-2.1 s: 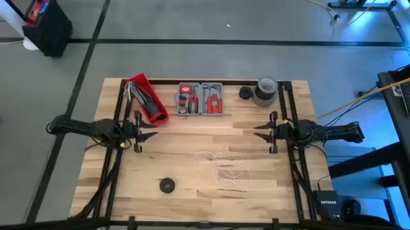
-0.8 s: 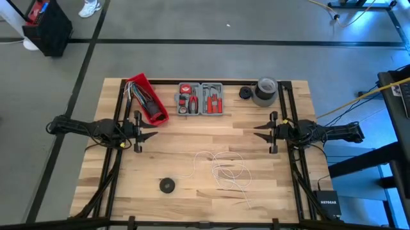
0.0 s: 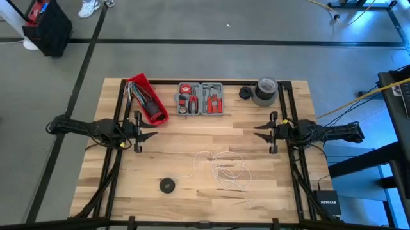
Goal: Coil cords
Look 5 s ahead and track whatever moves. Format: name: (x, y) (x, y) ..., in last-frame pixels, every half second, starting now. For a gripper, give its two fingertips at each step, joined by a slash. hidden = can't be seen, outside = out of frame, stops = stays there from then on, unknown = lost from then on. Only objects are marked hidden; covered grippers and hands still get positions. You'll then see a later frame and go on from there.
robot's left gripper: (158, 128)/(158, 133) (158, 128)/(158, 133) (155, 124)/(155, 129) (153, 120)/(153, 125) (154, 120)/(154, 125) (178, 108)/(179, 114) (190, 139)/(189, 145) (176, 159)/(174, 163) (182, 150)/(181, 155) (187, 142)/(188, 147) (196, 148)/(197, 153)
robot's right gripper: (254, 133)/(254, 128) (254, 133)/(254, 128) (254, 131)/(254, 127) (256, 121)/(257, 117) stops

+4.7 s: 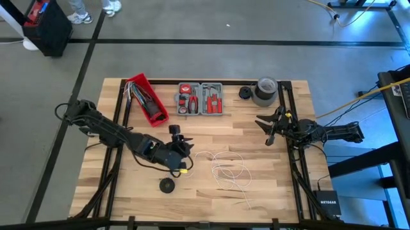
black spool: (167, 185) (167, 185) (167, 185) hidden (166, 187) (166, 188) (167, 187) (177, 172) (187, 156) (197, 140) (206, 122)
robot's left gripper: (193, 139)/(194, 144) (196, 158)/(196, 163) (198, 154)/(197, 158) (184, 166)/(183, 171) (168, 189)/(167, 193) (163, 195)/(161, 199) (166, 189)/(164, 192) (174, 180)/(174, 181) (184, 159)/(184, 159) (202, 140)/(202, 140) (206, 118)/(206, 118)
robot's right gripper: (255, 121)/(257, 117) (255, 121)/(257, 117) (255, 121)/(257, 117) (255, 121)/(257, 117) (255, 121)/(257, 117) (255, 121)/(257, 117) (255, 121)/(257, 117) (255, 121)/(257, 117) (256, 120)/(257, 116) (257, 119)/(258, 116) (237, 126)/(238, 121)

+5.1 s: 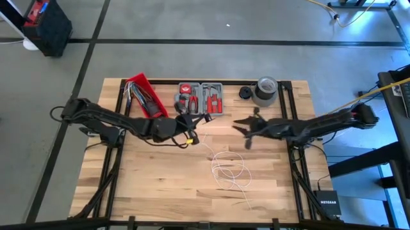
robot's right gripper: (231, 126)/(233, 122) (207, 135)/(209, 126) (201, 134)/(202, 127) (212, 122)/(213, 122) (220, 114)/(220, 114) (212, 122)/(213, 122) (204, 125)/(204, 125) (202, 127)/(202, 126) (204, 127)/(205, 125) (226, 134)/(228, 128) (211, 137)/(212, 131)

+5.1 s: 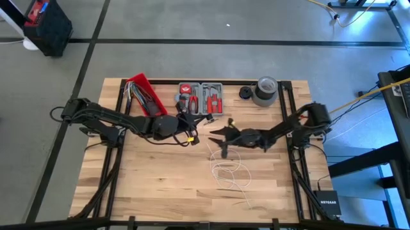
robot's right gripper: (208, 138)/(209, 132) (202, 134)/(204, 129) (212, 126)/(212, 126) (228, 114)/(228, 114) (217, 125)/(217, 125) (204, 129)/(204, 129) (209, 128)/(209, 128) (212, 131)/(214, 126) (220, 141)/(222, 134) (207, 140)/(209, 133) (208, 136)/(208, 135)

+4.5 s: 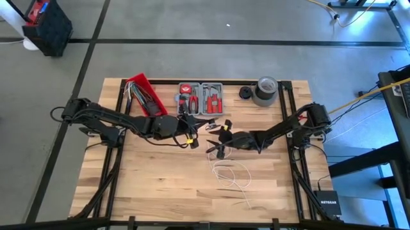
robot's right gripper: (206, 140)/(208, 133) (209, 136)/(209, 135) (229, 125)/(229, 125) (226, 126)/(226, 126) (214, 131)/(214, 130) (204, 134)/(204, 134) (212, 132)/(212, 132) (219, 129)/(219, 127) (226, 141)/(228, 135) (208, 142)/(210, 136) (206, 140)/(207, 140)

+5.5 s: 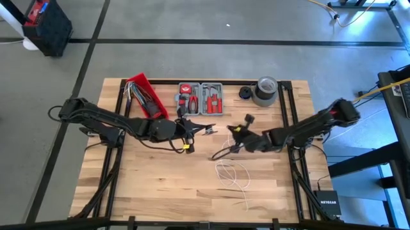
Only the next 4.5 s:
black spool: (209, 130) (211, 127) (212, 121) (213, 123) (214, 125) (213, 128) (213, 127) (213, 126) (213, 127) (209, 130)
robot's left gripper: (205, 127)/(205, 127) (207, 123)/(207, 123) (208, 118)/(208, 118) (211, 119)/(211, 119) (210, 123)/(210, 123) (210, 124)/(210, 124) (210, 121)/(210, 121) (210, 122)/(210, 122) (210, 124)/(210, 124) (207, 127)/(207, 127)
robot's right gripper: (228, 126)/(228, 126) (227, 123)/(227, 123) (216, 128)/(216, 128) (202, 133)/(202, 133) (209, 133)/(209, 133) (208, 136)/(208, 136) (207, 140)/(208, 136) (208, 141)/(209, 137) (209, 140)/(209, 139) (224, 129)/(224, 129)

